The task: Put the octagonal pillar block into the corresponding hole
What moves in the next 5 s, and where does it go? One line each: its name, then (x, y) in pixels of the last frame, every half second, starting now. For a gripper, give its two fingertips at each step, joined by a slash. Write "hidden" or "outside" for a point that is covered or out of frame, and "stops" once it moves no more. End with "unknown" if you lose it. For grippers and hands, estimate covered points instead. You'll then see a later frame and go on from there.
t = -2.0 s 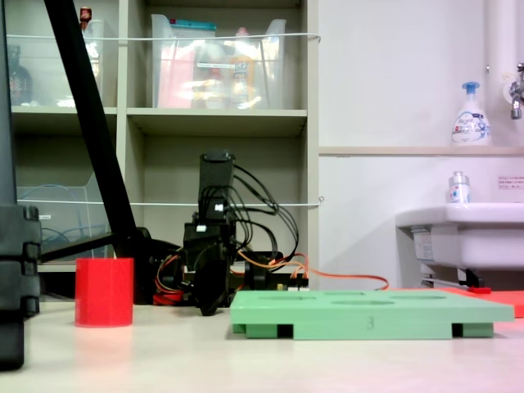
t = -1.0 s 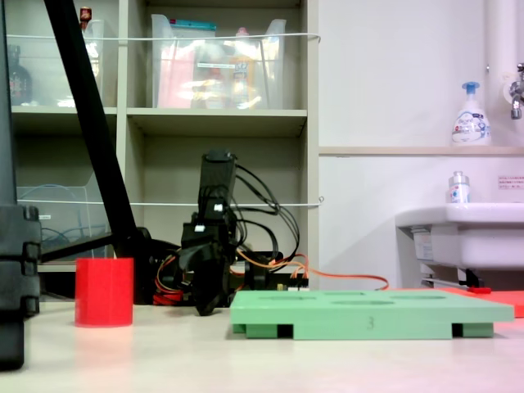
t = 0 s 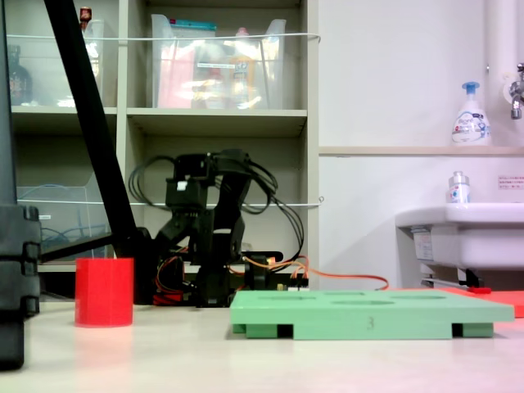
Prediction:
red octagonal pillar block: (104, 292) (104, 292) (104, 292) (104, 292) (106, 292) (113, 285) (149, 262) (233, 243) (298, 257) (332, 258) (342, 254)
black robot gripper: (141, 272)/(199, 285) (103, 210)/(174, 238) (77, 235)/(160, 261) (56, 266)/(145, 285) (66, 274)/(140, 294) (80, 266)/(148, 280) (125, 241)/(186, 254) (208, 227)/(271, 232) (269, 243)/(337, 242) (300, 248)/(368, 239) (309, 247)/(378, 234)

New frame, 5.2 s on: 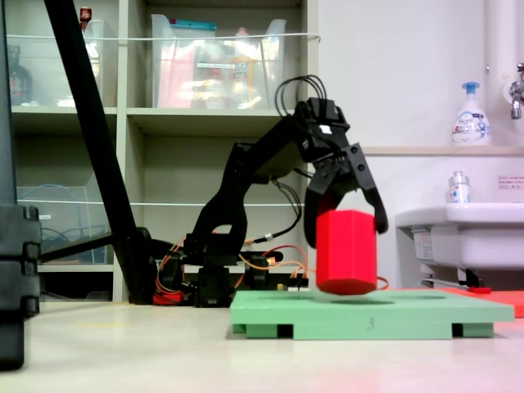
red octagonal pillar block: (346, 252) (359, 260) (363, 265) (363, 270) (363, 276) (361, 285) (362, 292) (363, 297) stops
black robot gripper: (313, 246)/(382, 232) (324, 254)/(394, 240) (328, 258)/(398, 246) (327, 262)/(397, 252) (327, 268)/(397, 260) (323, 274)/(395, 266) (294, 215)/(375, 224) (249, 138)/(332, 167) (164, 51)/(215, 103) (179, 287)/(203, 302) (198, 314)/(204, 314)

